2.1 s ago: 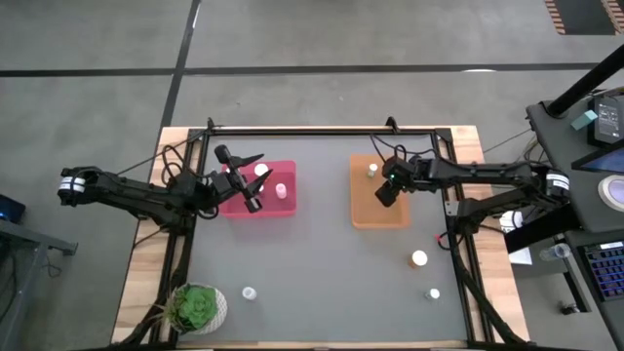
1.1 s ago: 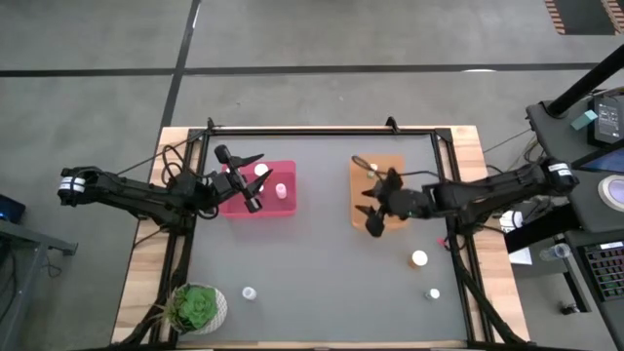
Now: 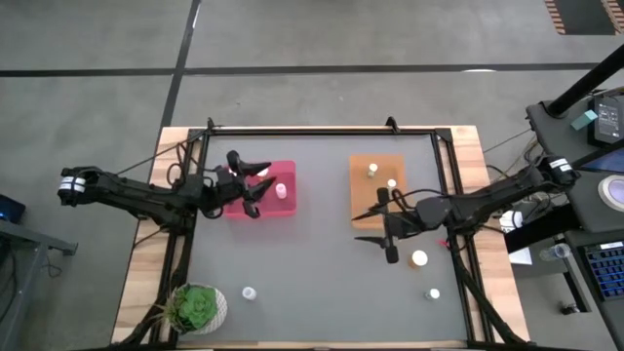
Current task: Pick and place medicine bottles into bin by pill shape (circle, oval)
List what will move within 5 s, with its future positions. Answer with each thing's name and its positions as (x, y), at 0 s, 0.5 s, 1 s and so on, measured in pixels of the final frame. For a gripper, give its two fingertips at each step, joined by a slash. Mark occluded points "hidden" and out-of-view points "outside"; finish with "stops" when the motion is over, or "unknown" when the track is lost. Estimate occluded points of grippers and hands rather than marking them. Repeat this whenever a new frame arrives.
robot's left gripper: (271, 164)/(276, 176) (294, 169)/(298, 181) (318, 186)/(322, 198) (296, 255)/(303, 263) (249, 274)/(258, 283) (240, 291)/(246, 303) (250, 286)/(252, 299) (247, 291)/(248, 305) (249, 289)/(251, 302) (255, 292)/(256, 301) (251, 288)/(253, 302)
robot's right gripper: (356, 236)/(354, 219) (376, 226)/(375, 208) (396, 213)/(397, 195) (406, 207)/(408, 190) (410, 205)/(413, 187) stops

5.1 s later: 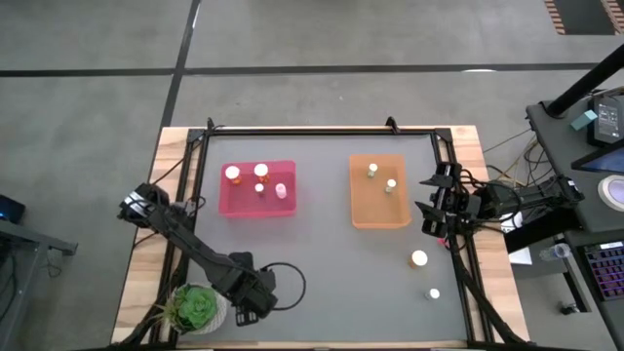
white plastic medicine bottle: hidden hidden hidden hidden (334, 262) (348, 265) (350, 272) (354, 256) (358, 234) (357, 224) (336, 258)
robot's left gripper: (248, 286)/(249, 303) (247, 285)/(248, 303) (248, 290)/(249, 300) (275, 285)/(275, 294) (321, 257)/(321, 268) (341, 253)/(339, 264) (344, 264)/(340, 276) (342, 264)/(337, 276) (345, 256)/(340, 268) (352, 223)/(349, 231) (334, 246)/(325, 255)

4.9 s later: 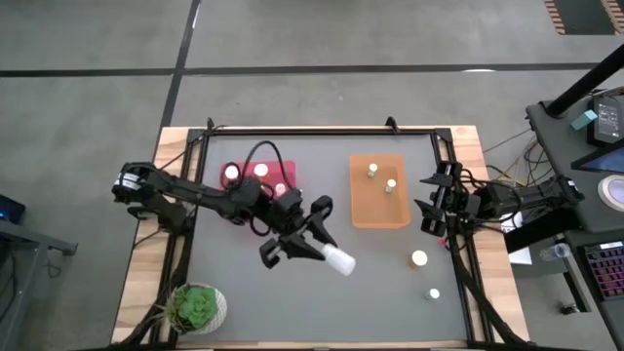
white plastic medicine bottle: (338, 259) (318, 251) (298, 258) (319, 243) (361, 203) (350, 189) (339, 196) (344, 198) (345, 198) (346, 198) (357, 185)
robot's left gripper: (335, 247)/(326, 255) (317, 237)/(306, 247) (291, 247)/(280, 259) (310, 237)/(300, 249) (356, 195)/(355, 205) (341, 179)/(344, 187) (329, 191)/(332, 199) (338, 192)/(341, 200) (342, 194)/(344, 203) (342, 193)/(344, 204) (333, 183)/(335, 202)
robot's right gripper: (409, 201)/(414, 184) (409, 199)/(413, 182) (408, 198)/(413, 181) (407, 198)/(412, 181) (399, 201)/(402, 183) (399, 203)/(399, 185) (376, 208)/(376, 192) (355, 212)/(356, 197) (346, 207)/(346, 192) (346, 203)/(346, 193) (356, 193)/(358, 183)

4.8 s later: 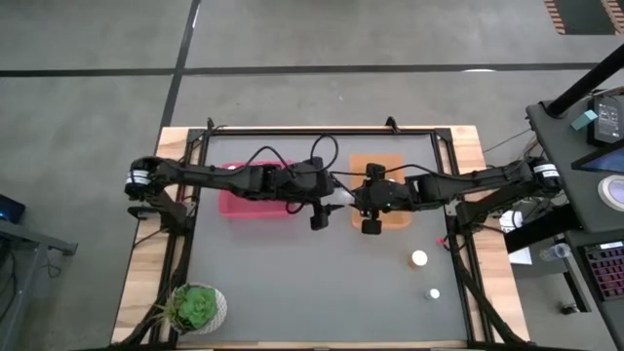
white plastic medicine bottle: (346, 198) (370, 171) hidden hidden hidden (373, 196) (373, 196) hidden (372, 195) stops
robot's left gripper: (340, 188)/(342, 205) (322, 175)/(325, 194) (299, 165)/(304, 183) (278, 158)/(284, 177) (275, 157)/(281, 175) (275, 156)/(282, 175) (275, 156)/(282, 175) (277, 157)/(284, 175) (284, 156)/(291, 175) stops
robot's right gripper: (348, 203)/(348, 192) (363, 180)/(369, 174) (360, 186)/(368, 184) (361, 193)/(369, 191) (362, 195)/(370, 193) (361, 197)/(372, 194) (361, 196)/(373, 193) (366, 196)/(377, 190) (385, 234)/(395, 227) (413, 256)/(425, 251) (411, 266)/(425, 258)

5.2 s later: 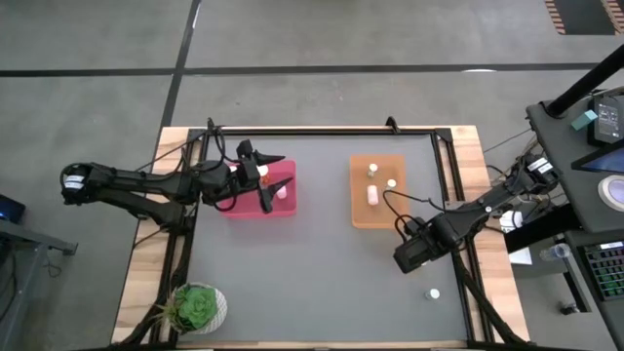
amber pill bottle with white cap: (417, 259) (417, 259) (417, 259) hidden (351, 222) (340, 204) (325, 191) (311, 190) (301, 191) (294, 192) (289, 192)
robot's left gripper: (285, 157)/(292, 176) (285, 158)/(292, 176) (285, 158)/(292, 176) (285, 158)/(292, 176) (290, 165)/(296, 185) (304, 193)/(304, 211) (290, 182)/(291, 201) (283, 184)/(284, 203) (279, 183)/(280, 202) (281, 189)/(282, 208) (284, 187)/(287, 204)
robot's right gripper: (413, 266)/(427, 258) (411, 268)/(425, 260) (411, 268)/(424, 260) (408, 269)/(419, 263) (363, 245)/(371, 238) (342, 209)/(347, 199) (331, 187)/(334, 177) (310, 190)/(312, 178) (307, 199)/(307, 187) (295, 194)/(296, 182) (293, 195)/(294, 183)

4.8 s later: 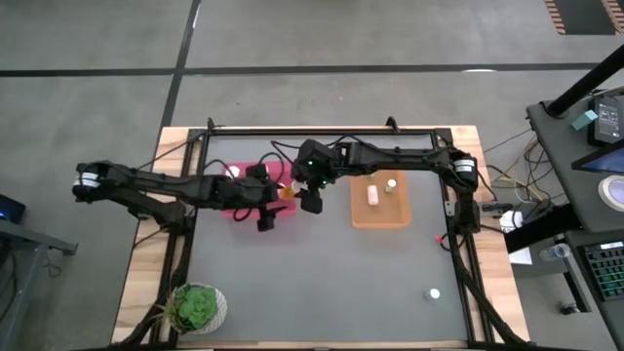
amber pill bottle with white cap: (290, 191) (289, 192) (289, 193) (290, 195) (286, 193) (283, 189) (286, 192) (286, 194) (285, 194) (288, 199) (290, 206)
robot's left gripper: (283, 189)/(286, 206) (286, 186)/(290, 203) (287, 189)/(289, 199) (288, 190)/(290, 200) (289, 190)/(290, 202) (288, 187)/(289, 198) (289, 188)/(290, 200) (291, 191)/(291, 203) (291, 192)/(291, 204) (292, 197)/(292, 210) (290, 203)/(290, 215)
robot's right gripper: (293, 194)/(294, 182) (292, 196)/(292, 183) (292, 196)/(292, 183) (298, 192)/(298, 175) (310, 205)/(309, 185) (304, 202)/(306, 181) (294, 204)/(297, 183) (293, 204)/(295, 184) (293, 202)/(294, 189) (292, 206)/(293, 190) (299, 209)/(299, 191)

